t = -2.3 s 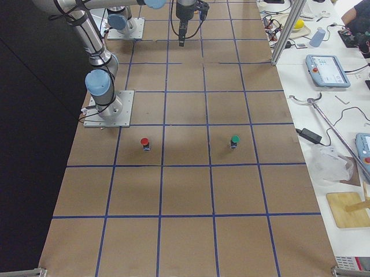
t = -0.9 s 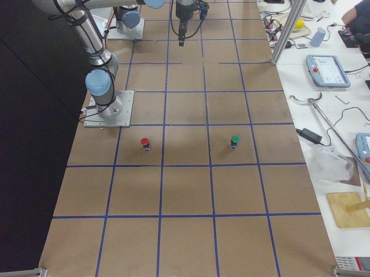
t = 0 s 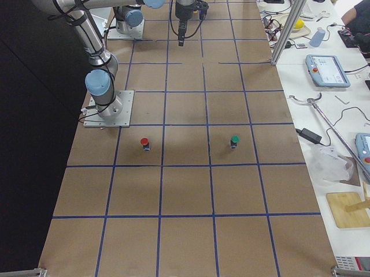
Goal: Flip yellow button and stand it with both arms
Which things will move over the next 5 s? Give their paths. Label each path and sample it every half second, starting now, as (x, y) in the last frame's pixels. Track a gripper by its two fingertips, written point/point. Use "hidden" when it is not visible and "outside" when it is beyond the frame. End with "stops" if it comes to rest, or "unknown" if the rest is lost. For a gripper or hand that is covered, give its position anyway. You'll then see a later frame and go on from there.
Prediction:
robot's left gripper: (198, 3)/(193, 8) (198, 4)/(196, 7) (199, 3)/(197, 5) (199, 5)/(198, 6) (196, 5)/(196, 2) (186, 6)/(186, 0) (182, 2)/outside stops
robot's right gripper: (183, 35)/(181, 46) (183, 35)/(181, 46) (182, 34)/(180, 45) (185, 29)/(181, 42) (193, 18)/(184, 33) (202, 13)/(190, 26) (204, 7)/(190, 19) (197, 3)/(183, 14) outside/(180, 8) stops

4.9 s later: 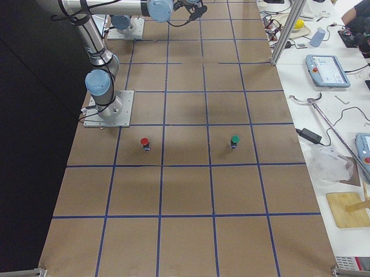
yellow push button: hidden hidden hidden hidden hidden hidden hidden hidden hidden (184, 42) (185, 71)
robot's left gripper: (183, 1)/outside (183, 1)/outside (183, 1)/outside (183, 1)/outside (182, 1)/outside (183, 1)/outside (182, 2)/outside (182, 5)/outside (182, 13)/(182, 5) (190, 5)/(191, 6) outside
robot's right gripper: outside/(179, 7) outside/(178, 6) outside/(175, 6) outside/(174, 5) outside/(174, 4) outside/(178, 2) outside/(178, 2) outside/(179, 4) (189, 14)/(183, 18) (186, 39)/(182, 46) (184, 72)/(184, 79)

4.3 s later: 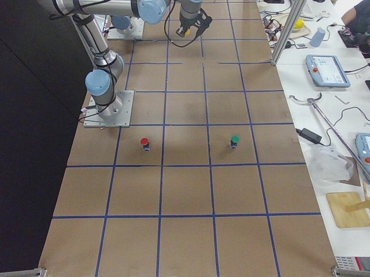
yellow push button: (184, 32) (185, 61) (185, 89) (187, 113) (193, 131) (194, 139) (192, 141) (191, 141) stops
robot's left gripper: (186, 11)/(186, 9) outside outside outside stops
robot's right gripper: (188, 29)/(183, 35) (185, 61)/(183, 67) (185, 87)/(187, 94) (187, 110)/(192, 116) (191, 130)/(198, 134) (194, 134)/(202, 135) (190, 137)/(197, 138) (188, 137)/(195, 138) (183, 133)/(197, 138) (179, 123)/(193, 133) (180, 95)/(188, 109)

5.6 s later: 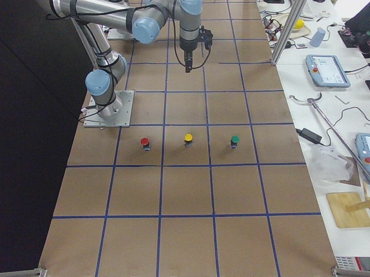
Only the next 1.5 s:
robot's right gripper: (186, 57)/(187, 71) (183, 41)/(180, 52) (179, 35)/(175, 46) (178, 33)/(174, 45)

